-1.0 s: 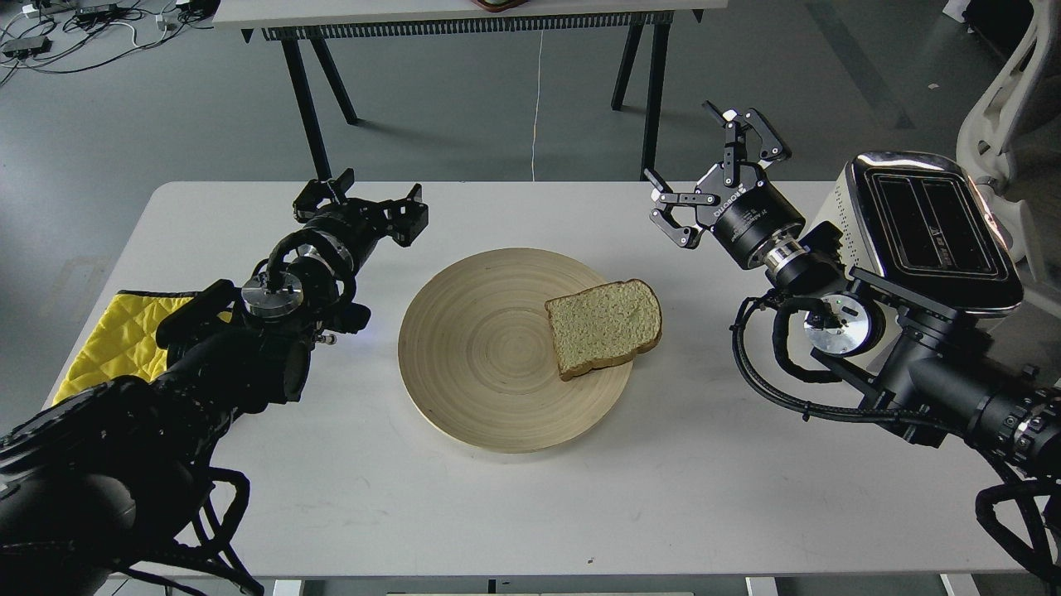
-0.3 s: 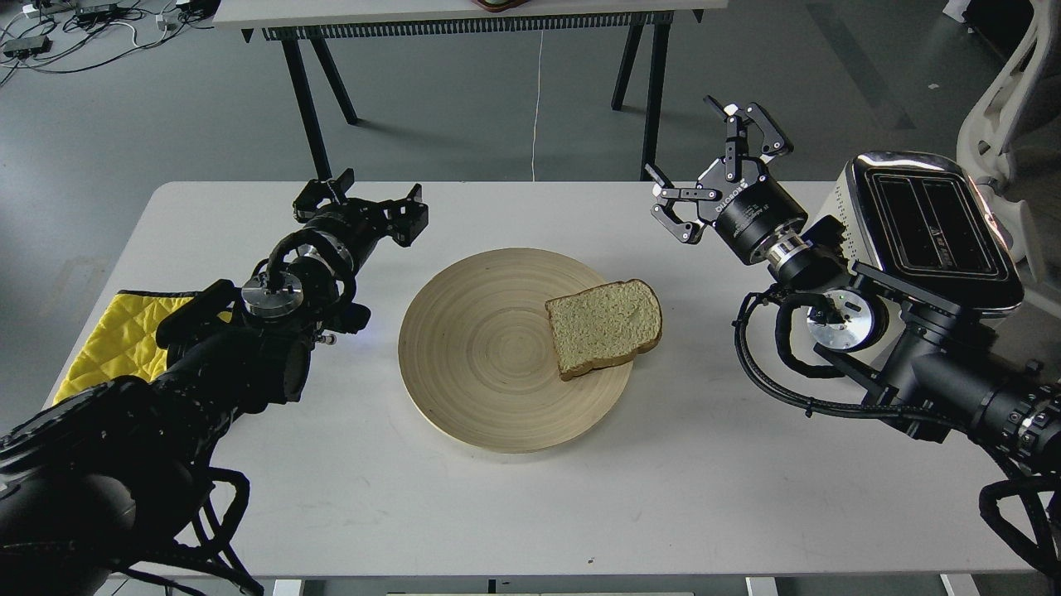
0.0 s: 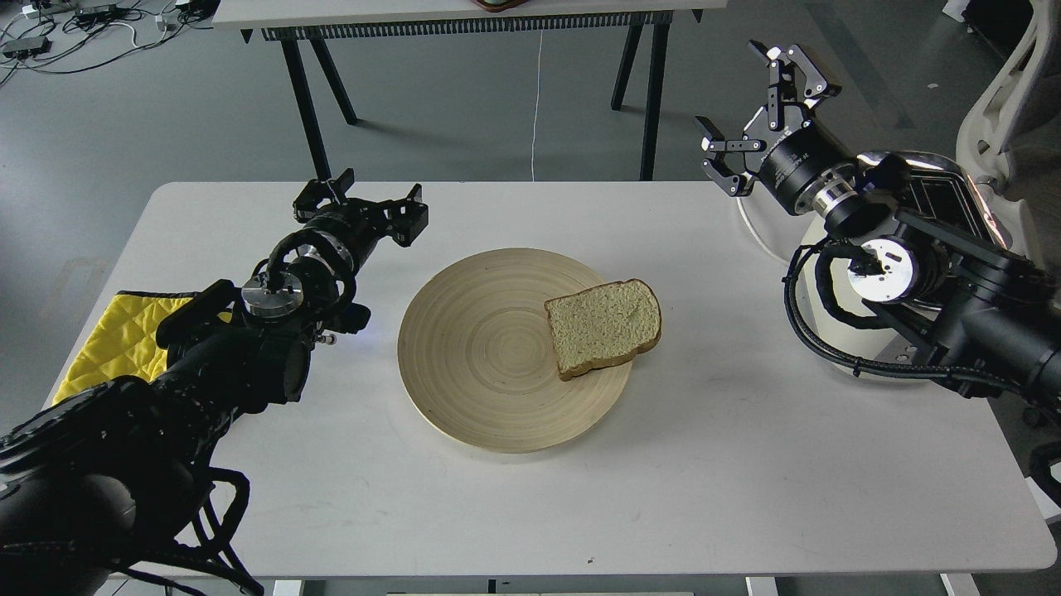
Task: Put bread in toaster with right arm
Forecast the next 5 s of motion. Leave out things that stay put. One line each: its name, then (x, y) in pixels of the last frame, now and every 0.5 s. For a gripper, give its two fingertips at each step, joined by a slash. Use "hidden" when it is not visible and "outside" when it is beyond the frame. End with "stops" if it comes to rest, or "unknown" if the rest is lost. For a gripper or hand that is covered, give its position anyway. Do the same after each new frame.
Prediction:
slice of bread: (603, 328) (603, 328) (603, 328) (603, 328) (603, 328) (603, 328) (603, 328) (603, 328) (602, 321) (623, 220) (815, 78)
robot's right gripper: (747, 53)/(697, 121) (674, 105)/(680, 167) (681, 183)/(708, 230) (658, 257)/(687, 298) (649, 293)/(675, 324) (646, 293)/(671, 322) (634, 297)/(655, 320) (636, 302)/(649, 317) (639, 301)/(641, 303) (648, 210)/(649, 211) (868, 20)/(869, 22)

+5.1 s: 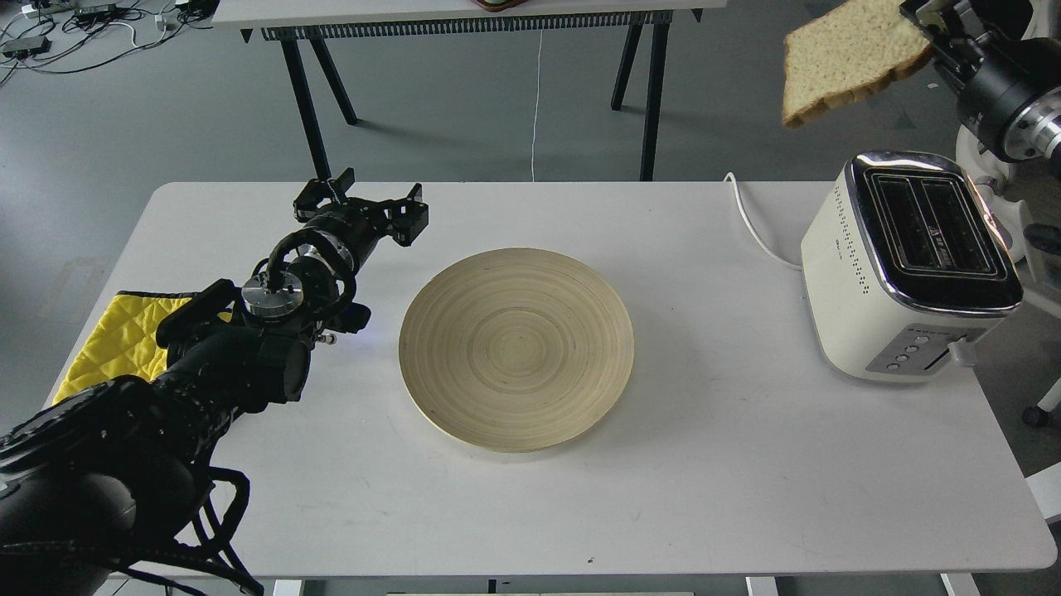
slice of bread: (852, 55) (974, 109) (984, 144) (978, 167) (974, 182) (960, 195) (939, 204) (926, 210) stops
robot's right gripper: (910, 11)/(911, 13) (1033, 66)/(1034, 67) (1047, 128)/(1049, 129) (1032, 136)/(1034, 137) (1018, 143)/(1020, 144) (1006, 156)/(1008, 157) (961, 174)/(968, 178) (911, 183)/(962, 214) (890, 88)/(930, 135) (778, 23)/(750, 108) (731, 127)/(681, 190)

